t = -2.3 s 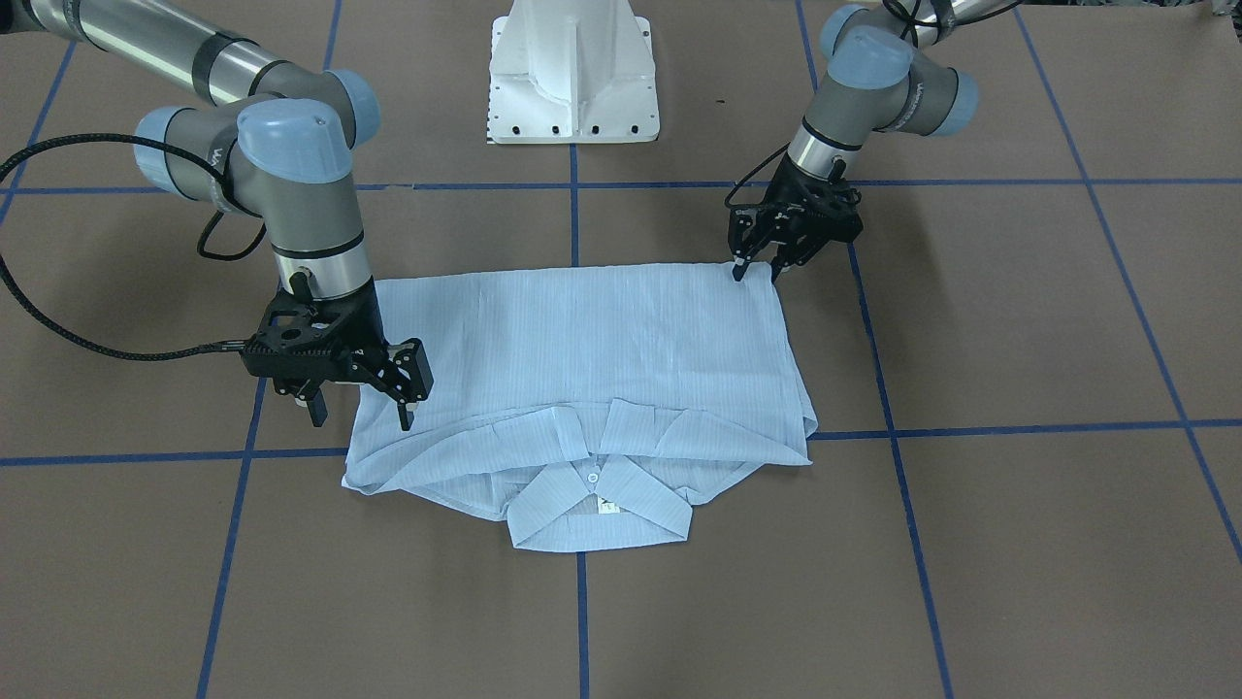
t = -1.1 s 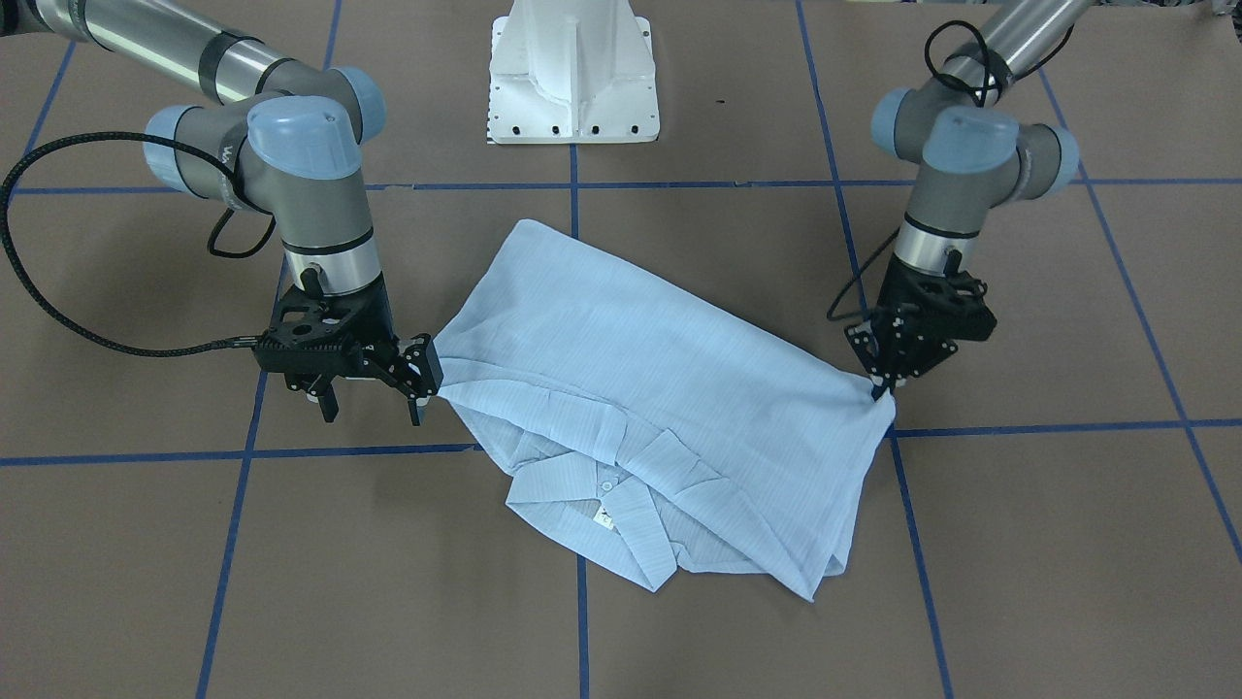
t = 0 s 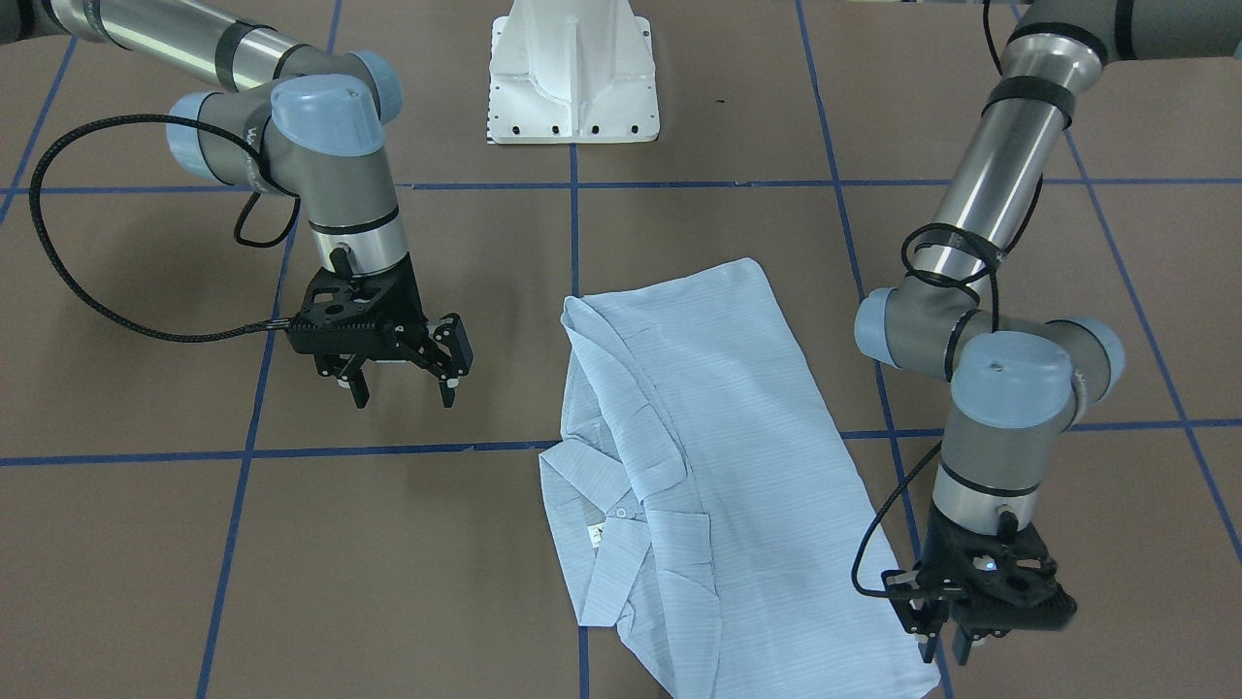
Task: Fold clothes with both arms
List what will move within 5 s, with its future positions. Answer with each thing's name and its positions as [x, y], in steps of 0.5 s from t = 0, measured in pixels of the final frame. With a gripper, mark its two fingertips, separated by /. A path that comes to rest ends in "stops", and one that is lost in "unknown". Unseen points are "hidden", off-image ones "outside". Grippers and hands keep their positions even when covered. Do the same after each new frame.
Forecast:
robot's left gripper: [952, 657]/[929, 655] [1046, 588]/[959, 570] [1056, 569]/[967, 549] [1058, 561]/[969, 541] [1058, 558]/[970, 539] [1057, 558]/[969, 538] [1055, 556]/[967, 537] [1050, 555]/[963, 535] stops
robot's right gripper: [448, 405]/[369, 406] [563, 440]/[482, 440] [686, 411]/[611, 414] [679, 377]/[620, 386] [651, 365]/[603, 375] [634, 357]/[590, 365] [629, 352]/[587, 360] [626, 343]/[586, 351] [616, 353]/[583, 360] [562, 377]/[543, 381] [539, 392]/[515, 399]

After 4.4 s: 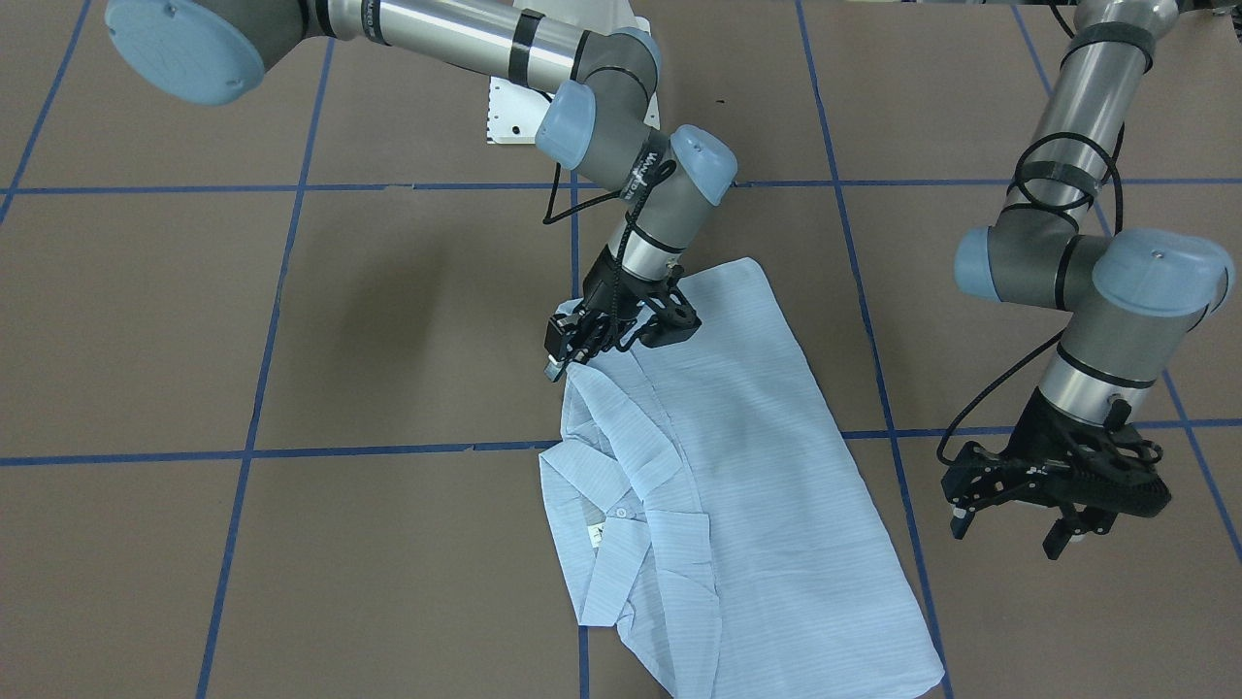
robot's left gripper: [1045, 553]/[959, 534] [1044, 552]/[958, 533] [1046, 549]/[961, 530] [1046, 549]/[961, 529] [1047, 549]/[961, 529] [1048, 548]/[963, 529] [1049, 547]/[964, 528] [1049, 547]/[964, 528] [1049, 547]/[963, 528] [1048, 547]/[963, 527] [1037, 528]/[954, 510]
robot's right gripper: [573, 373]/[554, 378] [532, 393]/[510, 399] [600, 365]/[570, 373] [618, 322]/[593, 328] [603, 328]/[585, 333] [605, 323]/[587, 328] [602, 322]/[591, 325] [588, 335]/[588, 335] [528, 344]/[528, 344] [502, 330]/[494, 331] [547, 349]/[494, 357]

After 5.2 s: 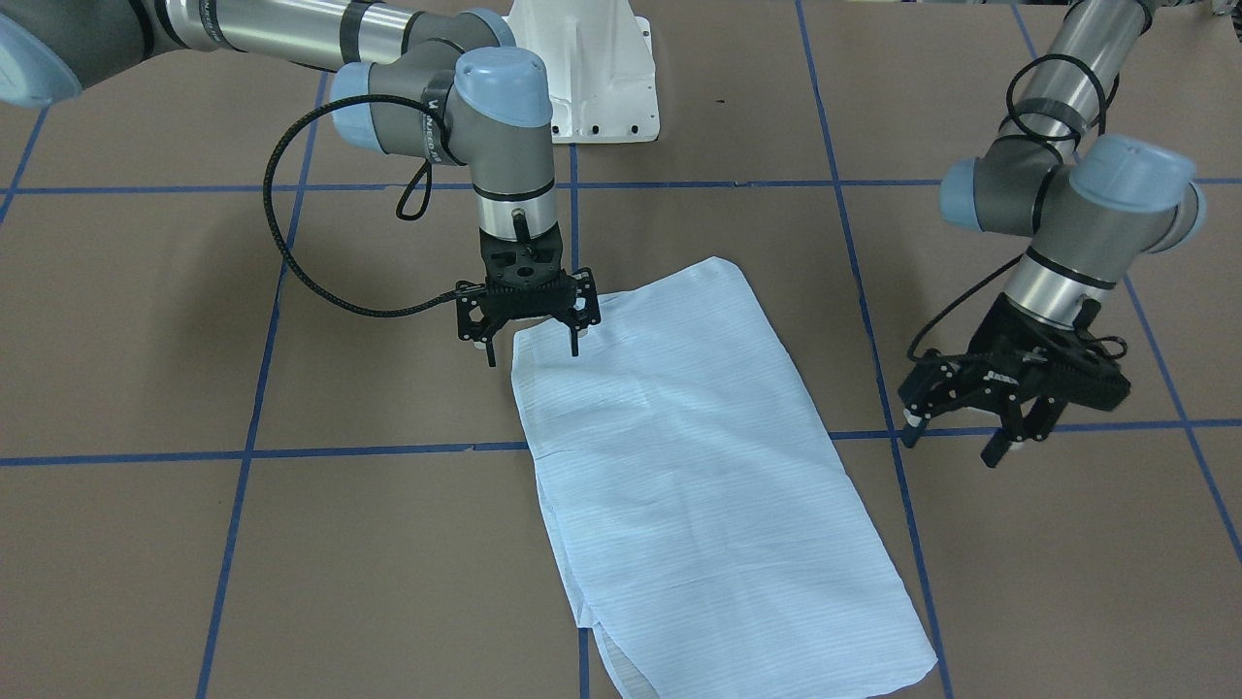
robot's left gripper: [989, 469]/[913, 451] [861, 337]/[805, 328] [790, 292]/[737, 297] [759, 283]/[711, 291] [753, 282]/[709, 289] [742, 281]/[707, 286] [741, 281]/[711, 287] [727, 286]/[726, 286] stops
robot's right gripper: [571, 353]/[496, 363] [578, 361]/[502, 365] [573, 364]/[498, 368] [571, 365]/[496, 369] [570, 366]/[494, 369] [569, 366]/[494, 369] [569, 366]/[493, 369] [582, 354]/[512, 349] [598, 325]/[546, 305] [592, 313]/[553, 288] [597, 318]/[567, 295]

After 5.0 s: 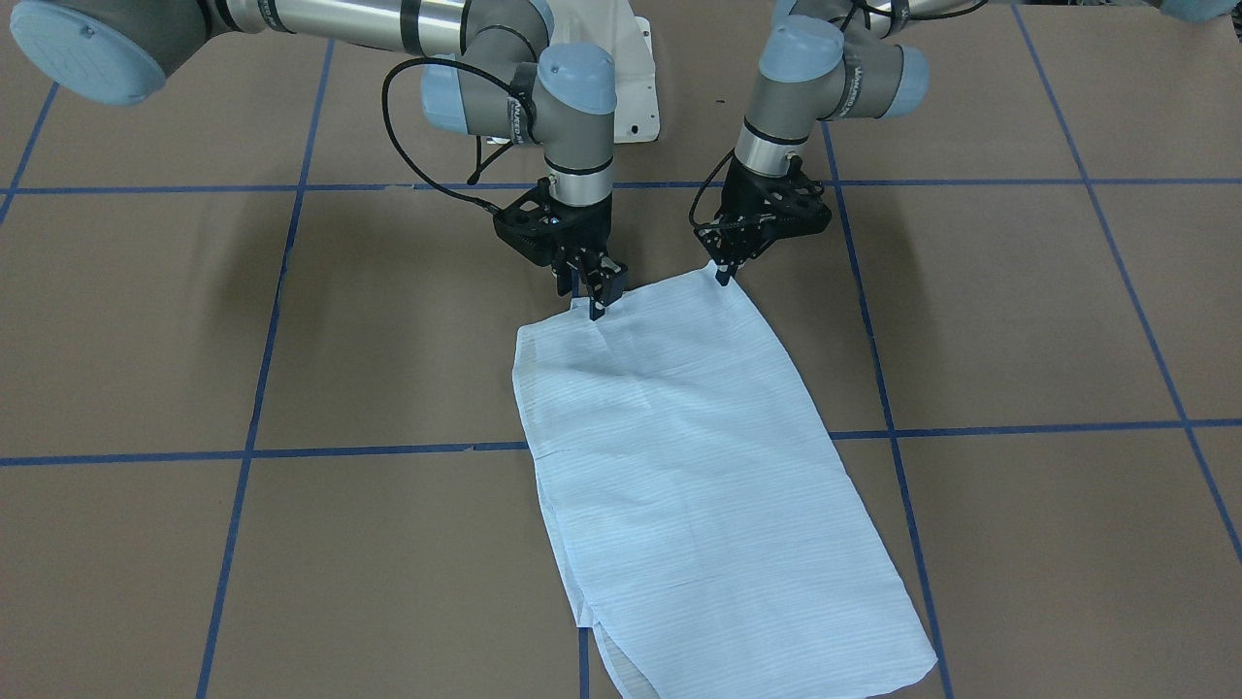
light blue collared shirt: [708, 495] [708, 495] [708, 495] [708, 495] [708, 495] [682, 447] [651, 392] [621, 336] [621, 344] [628, 364] [635, 383]
robot's left gripper: [723, 285]/[723, 285] [724, 285]/[723, 285] [724, 284]/[723, 285] [724, 284]/[723, 284] [724, 284]/[724, 284] [711, 273]/[710, 273] [679, 217]/[678, 217] [654, 131]/[654, 131] [659, 121]/[659, 121] [690, 193]/[690, 193] [733, 292]/[732, 292]
robot's right gripper: [597, 317]/[566, 295] [598, 318]/[572, 299] [595, 321]/[571, 302] [602, 325]/[583, 309] [597, 319]/[596, 319] [595, 315]/[594, 315] [553, 247]/[552, 247] [537, 137]/[537, 137] [553, 165]/[552, 165] [585, 266]/[584, 265] [623, 360]/[623, 360]

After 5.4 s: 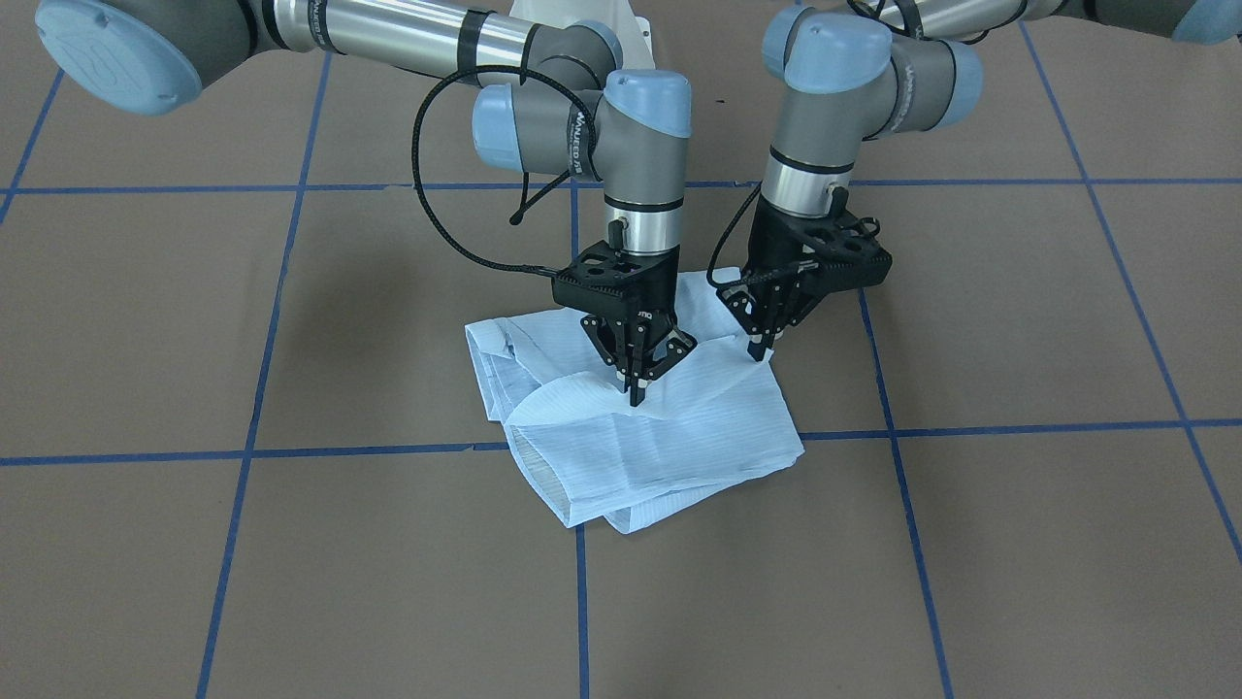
light blue collared shirt: [640, 398] [644, 407] [648, 416] stops
robot's left gripper: [758, 357]/[758, 357] [787, 432]/[787, 433] [806, 451]/[796, 453] [846, 429]/[785, 427] [938, 376]/[862, 360] [1126, 317]/[1042, 292] outside/[1188, 213] outside/[1234, 196] outside outside outside
robot's right gripper: [635, 404]/[634, 404] [637, 437]/[637, 437] [655, 458]/[654, 458] [701, 473]/[667, 464] [664, 491]/[579, 471] [349, 503]/[246, 506] outside outside outside outside outside

